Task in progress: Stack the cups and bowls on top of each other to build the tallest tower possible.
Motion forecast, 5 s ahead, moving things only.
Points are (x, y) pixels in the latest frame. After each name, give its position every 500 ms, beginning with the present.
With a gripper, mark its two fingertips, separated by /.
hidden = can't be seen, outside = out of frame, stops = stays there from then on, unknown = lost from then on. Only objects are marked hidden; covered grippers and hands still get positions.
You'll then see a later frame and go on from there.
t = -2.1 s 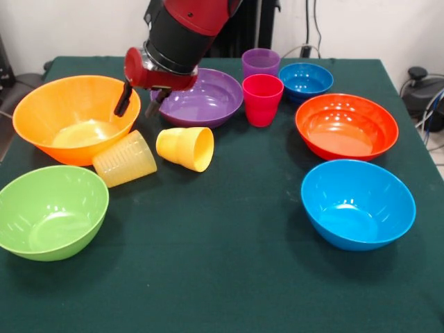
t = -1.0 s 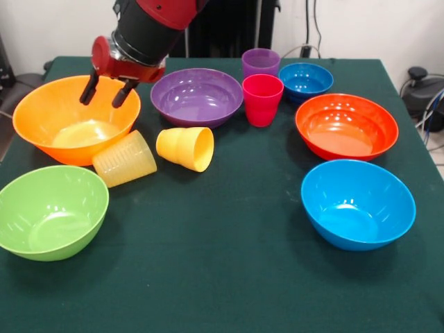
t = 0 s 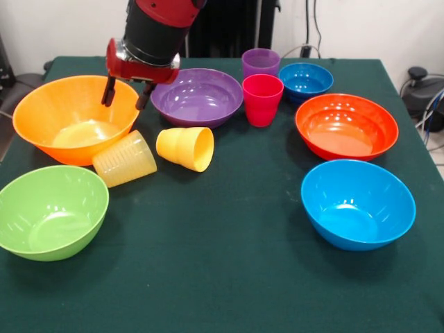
large orange bowl: (77, 119) (77, 119) (77, 119) (77, 119) (78, 118) (76, 121) (76, 121) (72, 122) (71, 122) (69, 126) (66, 123)
translucent ribbed yellow cup: (125, 160) (125, 160) (125, 160) (125, 161) (126, 162) (126, 163) (126, 162) (127, 164) (126, 163) (132, 171) (136, 178)
red robot gripper: (106, 105)/(139, 109) (111, 104)/(146, 108) (114, 107)/(147, 109) (122, 113)/(153, 115) (129, 124)/(158, 125) (124, 127)/(151, 126) (120, 126)/(147, 126) (122, 124)/(132, 123) (121, 123)/(130, 123) (121, 122)/(131, 121) (120, 119)/(131, 118)

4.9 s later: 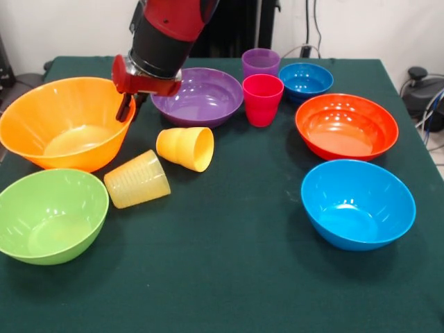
large orange bowl: (67, 124) (65, 120) (71, 119) (91, 116) (111, 115) (123, 112) (137, 110) (146, 117) (155, 128) (170, 134) (191, 143)
translucent ribbed yellow cup: (137, 180) (131, 169) (128, 163) (129, 166) (129, 164) (132, 164) (131, 166) (137, 173) (132, 165) (116, 153) (109, 147)
red robot gripper: (120, 120)/(131, 119) (120, 115)/(132, 115) (127, 112)/(139, 112) (144, 105)/(157, 104) (162, 103)/(174, 101) (177, 105)/(189, 101) (189, 103)/(201, 99) (196, 104)/(207, 101) (205, 114)/(217, 110) (220, 120)/(232, 115) (241, 127)/(253, 121)

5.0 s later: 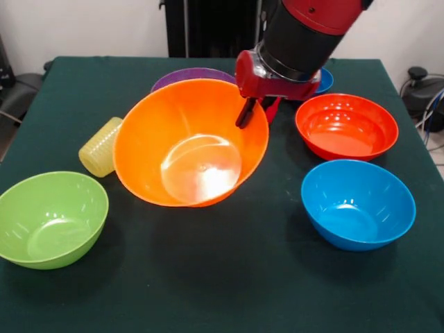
large orange bowl: (191, 143) (215, 166) (222, 173) (211, 180) (209, 187) (215, 182) (197, 177) (170, 169) (157, 169) (144, 170) (134, 173)
green bowl: (49, 220) (49, 220) (49, 220) (49, 220) (49, 220) (49, 220) (49, 220) (49, 220) (45, 221) (36, 225) (24, 230)
translucent ribbed yellow cup: (109, 147) (116, 152) (125, 160) (127, 161) (124, 158) (121, 155) (119, 154) (113, 151) (106, 148) (99, 145) (93, 144)
opaque yellow cup: hidden hidden (186, 148) (186, 148) (186, 144) (186, 138) (178, 133) (167, 125) stops
red robot gripper: (241, 127)/(253, 121) (264, 146)/(276, 139) (268, 153)/(280, 145) (250, 160)/(261, 152) (236, 166)/(245, 157) (231, 162)/(239, 153) (211, 156)/(220, 146) (191, 149)/(200, 141) (181, 149)/(190, 141) (173, 151)/(183, 144) (171, 155)/(181, 148)

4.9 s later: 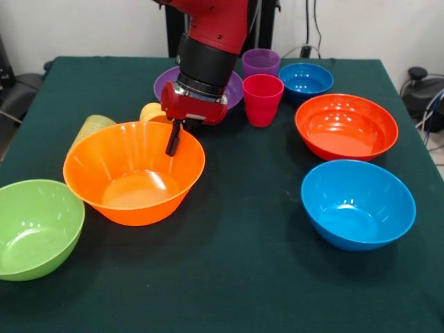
large orange bowl: (134, 173) (134, 173) (144, 171) (158, 167) (166, 165) (170, 164) (179, 158) (199, 150) (204, 148) (208, 145) (210, 144)
translucent ribbed yellow cup: (93, 144) (93, 144) (98, 145) (105, 148) (109, 150) (110, 150) (112, 151) (118, 152) (121, 154) stops
red robot gripper: (170, 155)/(180, 148) (173, 157)/(184, 150) (183, 156)/(194, 149) (196, 153)/(207, 146) (205, 151)/(216, 144) (208, 151)/(219, 144) (216, 144)/(227, 137) (233, 137)/(244, 130) (238, 135)/(250, 128) (241, 132)/(253, 126) (241, 132)/(256, 126)

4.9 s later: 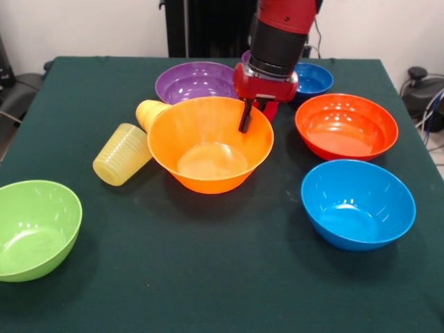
red robot gripper: (243, 132)/(255, 126) (233, 132)/(260, 126) (226, 133)/(263, 126) (223, 133)/(261, 126) (220, 127)/(256, 119) (221, 118)/(255, 113) (226, 116)/(259, 114) (231, 118)/(264, 118) (231, 107)/(264, 107) (237, 82)/(269, 82) (252, 71)/(284, 70)

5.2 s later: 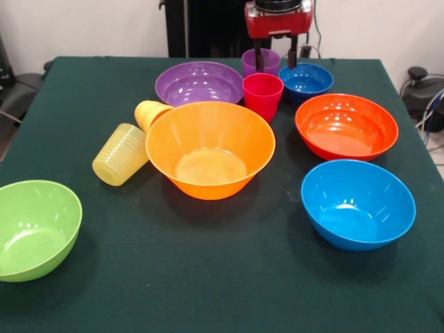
red robot gripper: (260, 71)/(292, 68) (275, 65)/(306, 60) (277, 51)/(306, 44) (262, 51)/(279, 36) (274, 60)/(276, 42) (271, 61)/(274, 42) (269, 62)/(272, 43) (267, 68)/(270, 49) (272, 86)/(274, 64) (295, 96)/(291, 72) (309, 96)/(298, 72)

